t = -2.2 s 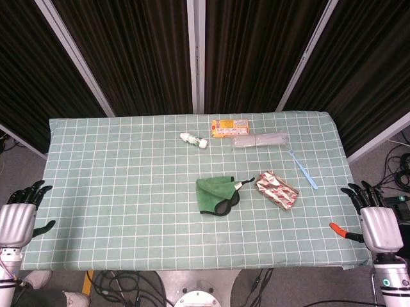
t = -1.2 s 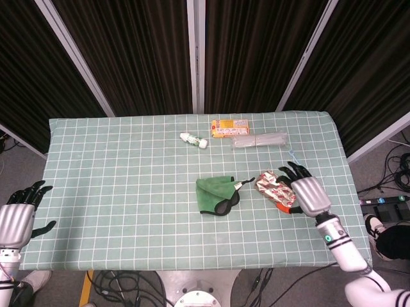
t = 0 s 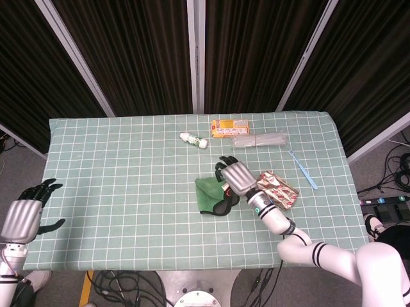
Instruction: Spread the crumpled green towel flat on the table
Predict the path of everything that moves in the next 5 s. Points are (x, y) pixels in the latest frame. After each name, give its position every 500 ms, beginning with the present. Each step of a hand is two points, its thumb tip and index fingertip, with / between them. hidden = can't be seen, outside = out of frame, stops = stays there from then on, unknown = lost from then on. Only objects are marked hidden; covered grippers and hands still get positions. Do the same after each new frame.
green towel with black trim: (217, 195) (209, 189) (196, 173) (190, 164) (179, 165) (179, 164) (178, 166) (175, 168) (173, 166) (171, 156) (172, 160)
left robot hand: (64, 220)/(62, 185) (110, 201)/(110, 169) (143, 186)/(144, 158) (146, 184)/(147, 158) (152, 184)/(149, 160) (164, 187)/(162, 162) (165, 185)/(163, 165) (155, 184)/(156, 177) (142, 174)/(142, 169) (130, 155)/(128, 151) (129, 167)/(126, 163)
right robot hand: (225, 187)/(218, 180) (211, 177)/(205, 165) (200, 161)/(197, 146) (192, 155)/(187, 138) (175, 154)/(171, 138) (174, 156)/(170, 142) (173, 157)/(171, 144) (177, 161)/(178, 148) (188, 160)/(190, 146) (194, 153)/(196, 140) (198, 164)/(199, 151)

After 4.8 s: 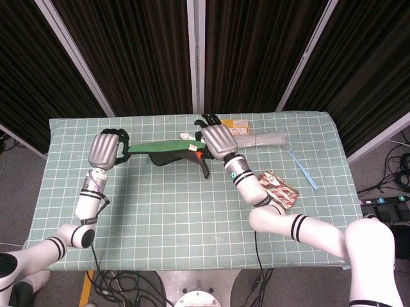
green towel with black trim: (172, 153) (172, 174) (175, 190) (177, 201) (178, 212) (178, 212) (178, 212) (178, 212) (179, 212) (181, 214) (182, 214)
left robot hand: (129, 155)/(126, 152) (129, 189)/(128, 185) (132, 212)/(131, 207) (134, 227)/(143, 209) (144, 235)/(150, 201) (139, 212)/(142, 185) (131, 176)/(136, 174) (143, 179)/(145, 177) (157, 186)/(159, 183) (170, 200)/(171, 195) (173, 209)/(173, 204)
right robot hand: (197, 153)/(198, 141) (201, 184)/(200, 171) (206, 205)/(204, 193) (203, 217)/(203, 196) (205, 215)/(205, 184) (218, 199)/(220, 165) (226, 188)/(229, 156) (231, 185)/(234, 153) (234, 184)/(238, 153) stops

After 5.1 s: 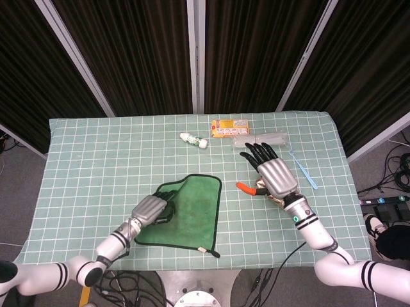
left robot hand: (173, 210)/(174, 205) (178, 221)/(181, 219) (157, 187)/(161, 184) (159, 176)/(160, 172) (168, 174)/(170, 170) (174, 176)/(174, 172) (177, 184)/(175, 180) (181, 197)/(180, 192) (169, 185)/(167, 177) (145, 167)/(143, 151) (104, 172)/(101, 154)
right robot hand: (236, 184)/(240, 153) (238, 184)/(242, 153) (238, 184)/(242, 152) (238, 183)/(242, 152) (239, 182)/(244, 151) (240, 182)/(245, 151) (241, 182)/(245, 151) (242, 183)/(246, 151) (242, 183)/(246, 151) (257, 185)/(263, 152) (295, 194)/(307, 159)

